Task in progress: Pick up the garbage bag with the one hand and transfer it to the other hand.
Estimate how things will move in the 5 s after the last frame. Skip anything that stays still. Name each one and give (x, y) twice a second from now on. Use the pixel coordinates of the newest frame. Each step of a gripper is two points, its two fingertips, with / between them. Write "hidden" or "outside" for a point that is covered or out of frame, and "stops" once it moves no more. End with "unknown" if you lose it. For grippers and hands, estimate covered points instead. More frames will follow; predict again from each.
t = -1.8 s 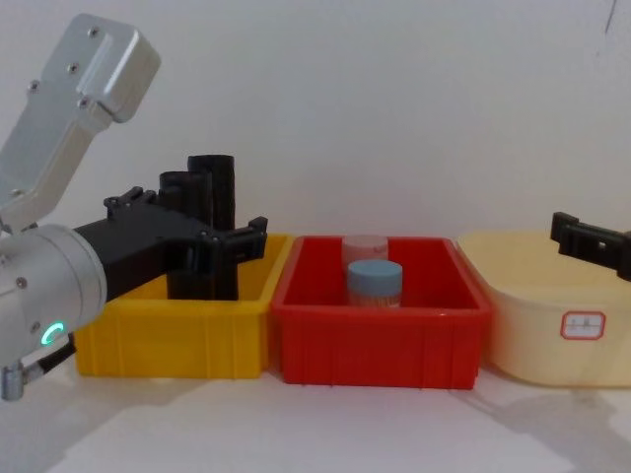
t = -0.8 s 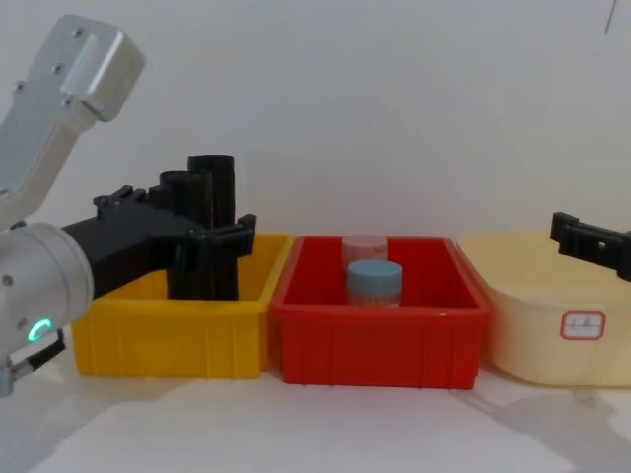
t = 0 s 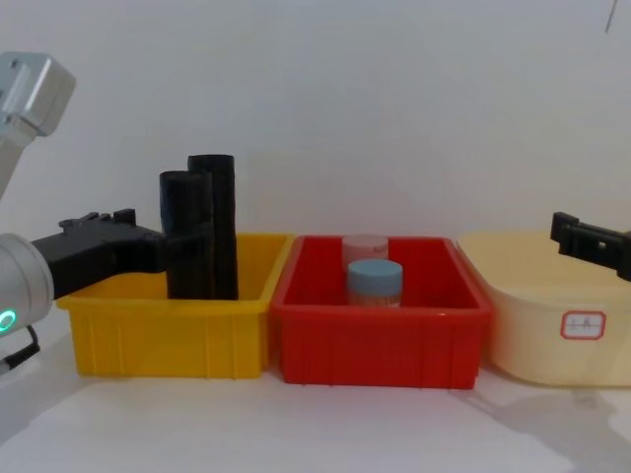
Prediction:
black garbage bag roll: (189, 261) (189, 261) (193, 260) (192, 260) (190, 260) (205, 253) (227, 237) (262, 188) (298, 139) (336, 103) (385, 118)
robot's left gripper: (134, 213)/(208, 229) (157, 208)/(227, 220) (166, 189)/(235, 200) (169, 180)/(238, 190) (173, 191)/(241, 202) (203, 191)/(251, 199) (214, 174)/(251, 180) (211, 124)/(249, 131) (254, 39)/(293, 45) (339, 19)/(377, 23) (419, 41)/(457, 40)

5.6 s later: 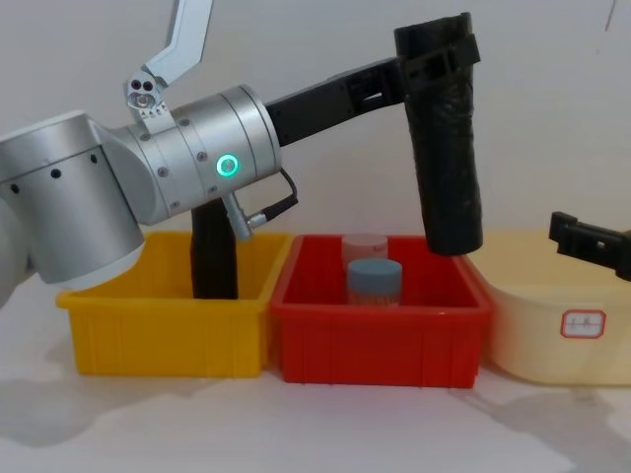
black garbage bag roll: (444, 136) (446, 137) (447, 137) (448, 137) (448, 137) (449, 135) (452, 123) hidden hidden hidden (629, 311)
robot's left gripper: (435, 51)/(471, 43) (436, 53)/(472, 43) (436, 53)/(472, 43) (437, 53)/(472, 44) (436, 53)/(472, 44) (436, 53)/(472, 43) (431, 55)/(479, 41) (423, 57)/(486, 40) (423, 57)/(486, 40) (423, 57)/(486, 40) (388, 54)/(450, 37)
robot's right gripper: (552, 224)/outside (506, 200)/(589, 185) (447, 187)/(524, 170) (420, 193)/(494, 174) (407, 196)/(479, 177) (416, 179)/(460, 169) (417, 165)/(456, 157) (455, 141)/(493, 134) (580, 132)/(621, 123) outside outside

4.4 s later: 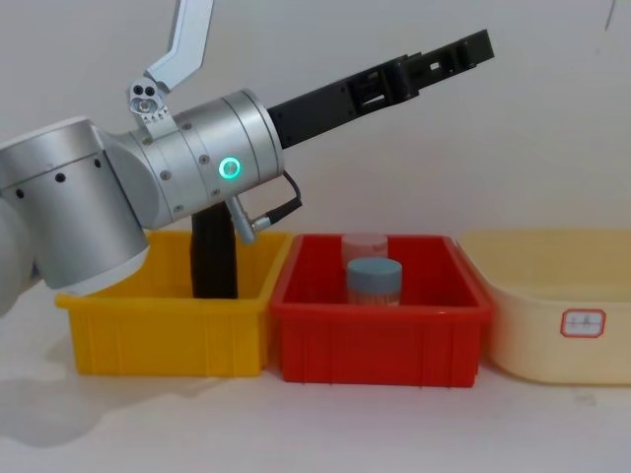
robot's left gripper: (423, 57)/(486, 40) (401, 55)/(463, 37) (317, 58)/(377, 44) (243, 78)/(304, 70) (238, 102)/(300, 98) (237, 109)/(299, 107) stops
robot's right gripper: outside outside (602, 120)/outside (487, 152)/(548, 127) (402, 194)/(456, 171) (374, 213)/(423, 189) (368, 234)/(413, 210) (363, 255)/(406, 231) (361, 262)/(403, 238) (355, 272)/(397, 249) (353, 282)/(392, 259)

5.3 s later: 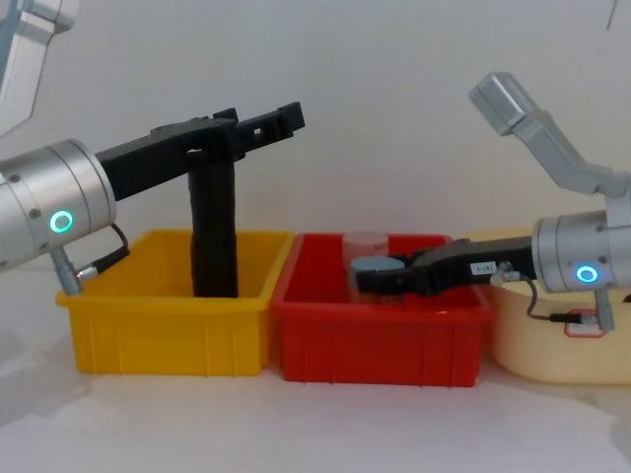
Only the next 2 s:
blue-lidded toothpick jar: (377, 303) (382, 264) (438, 162) (525, 180) (613, 197)
robot's right gripper: (359, 280)/(387, 263) (367, 235)/(394, 219) (423, 136)/(454, 122) (539, 106)/(576, 91) (618, 164)/outside

